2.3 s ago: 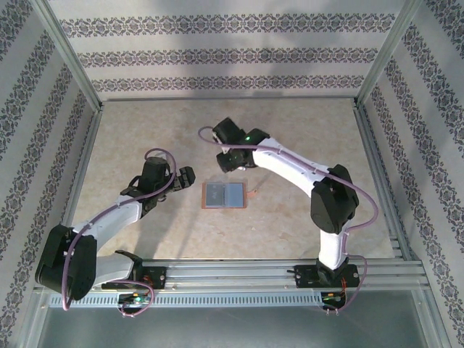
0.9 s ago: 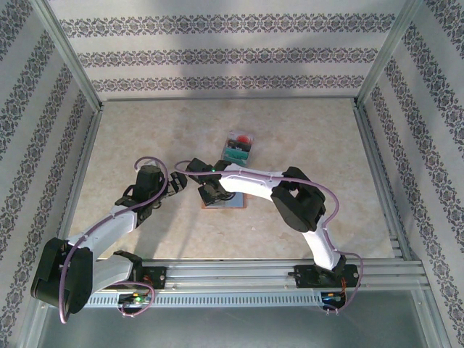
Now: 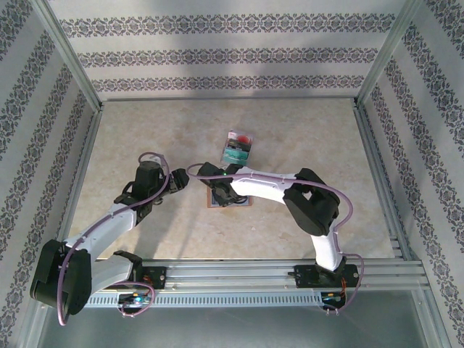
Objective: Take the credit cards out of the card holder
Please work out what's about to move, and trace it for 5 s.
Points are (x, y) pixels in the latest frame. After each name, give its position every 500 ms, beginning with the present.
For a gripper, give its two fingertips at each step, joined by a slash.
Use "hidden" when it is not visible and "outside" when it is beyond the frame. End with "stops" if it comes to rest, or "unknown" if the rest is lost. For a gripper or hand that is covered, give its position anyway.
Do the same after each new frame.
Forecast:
robot's left gripper: (170, 177)/(186, 172) (171, 178)/(188, 171) (170, 178)/(188, 171) (170, 178)/(188, 171) (169, 175)/(187, 169) (175, 172)/(192, 168) (197, 181)/(212, 180) (209, 186)/(218, 186) (215, 190)/(220, 190) stops
robot's right gripper: (225, 198)/(232, 195) (215, 198)/(228, 194) (211, 201)/(226, 196) (216, 199)/(224, 196) (224, 195)/(235, 192) (236, 194)/(245, 192) (251, 191)/(260, 190) (256, 183)/(266, 183) (235, 186)/(240, 186) (225, 190)/(231, 190) (227, 192)/(232, 193)

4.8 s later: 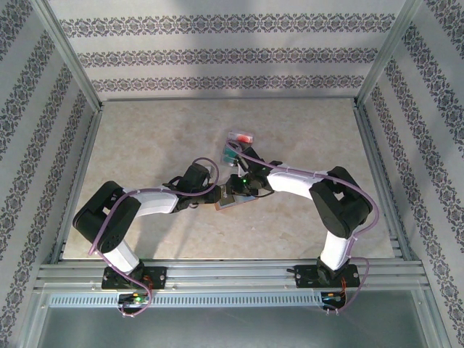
robot's left gripper: (217, 191)/(221, 191) (216, 190)/(220, 190) (217, 190)/(218, 190) (217, 189)/(217, 189) (217, 189)/(217, 189) (216, 189)/(216, 189) (216, 189)/(216, 189) (213, 189)/(213, 189) (210, 188)/(210, 188) (222, 186)/(224, 186) (223, 189)/(224, 189)

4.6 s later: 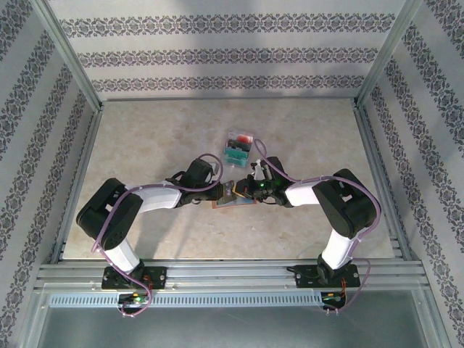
black credit card: (228, 191) (232, 191) (236, 191) (239, 185) (239, 158) (237, 147) stops
robot's left gripper: (222, 189)/(224, 189) (223, 188)/(223, 188) (220, 186)/(220, 186) (214, 183)/(218, 183) (204, 174)/(225, 174) (194, 173)/(216, 172) (187, 173)/(210, 172) (185, 175)/(208, 173) stops
robot's right gripper: (233, 189)/(233, 189) (234, 189)/(234, 189) (238, 187)/(239, 187) (241, 184)/(242, 184) (242, 151)/(242, 151) (239, 142)/(239, 142) (240, 136)/(240, 136) (240, 136)/(240, 136) (240, 138)/(240, 138) (240, 138)/(241, 137) (238, 144)/(240, 141)

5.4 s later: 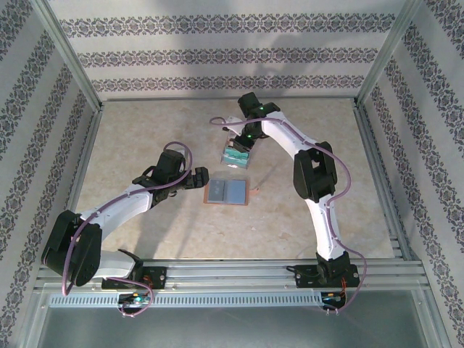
orange card holder with clear sleeves: (226, 191) (226, 191) (226, 191) (226, 191) (226, 191) (228, 192) (232, 192) (236, 192) stops
black credit card: (216, 191) (216, 191) (216, 191) (216, 191) (216, 191) (218, 191) (222, 192) (226, 194) stops
robot's left gripper: (183, 174)/(206, 172) (174, 175)/(198, 171) (161, 180)/(183, 172) (159, 183)/(181, 174) (159, 183)/(181, 174) (159, 183)/(181, 174) (159, 178)/(182, 170) (170, 174)/(191, 170) (202, 179)/(216, 180) (214, 184)/(222, 185) (221, 188)/(224, 188)
robot's right gripper: (237, 146)/(240, 141) (226, 155)/(237, 146) (210, 185)/(224, 178) (205, 190)/(220, 184) (208, 193)/(221, 188) (214, 191)/(219, 189) (225, 189)/(232, 186) (237, 188)/(245, 185) (246, 188)/(253, 186) (254, 181)/(262, 180) (236, 185)/(241, 185)

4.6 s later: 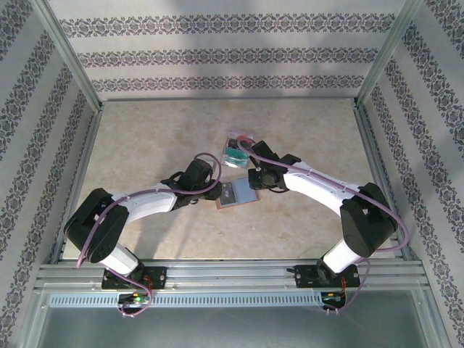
robot's right gripper: (252, 180)/(259, 180) (234, 189)/(239, 188) (228, 191)/(235, 192) (227, 191)/(233, 191) (229, 191)/(234, 192) (230, 190)/(234, 190) (232, 191)/(236, 191) (230, 191)/(234, 191) (227, 189)/(229, 190) (225, 186)/(226, 186) (230, 187)/(230, 187)

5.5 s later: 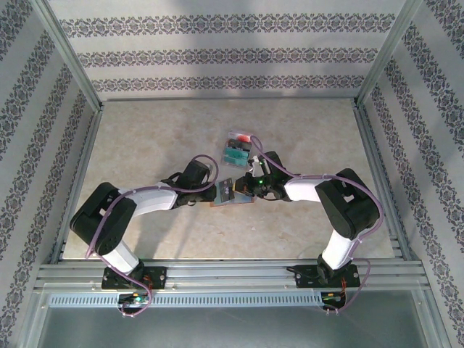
black credit card: (226, 190) (227, 189) (229, 188) (234, 186) (239, 184) (240, 164) (239, 148) (240, 144) (240, 140) (239, 142) (239, 145)
robot's left gripper: (214, 189)/(216, 190) (221, 183)/(223, 183) (222, 189)/(223, 189) (222, 189)/(223, 189) (220, 189)/(223, 189) (209, 183)/(225, 185) (195, 173)/(218, 174) (181, 173)/(205, 172) (172, 175)/(196, 172) stops
robot's right gripper: (232, 187)/(232, 187) (232, 187)/(232, 187) (228, 186)/(230, 187) (229, 188)/(230, 188) (240, 188)/(240, 188) (242, 160)/(242, 160) (241, 146)/(241, 146) (242, 137)/(242, 137) (238, 137)/(238, 137) (239, 138)/(239, 138) (239, 143)/(242, 138)

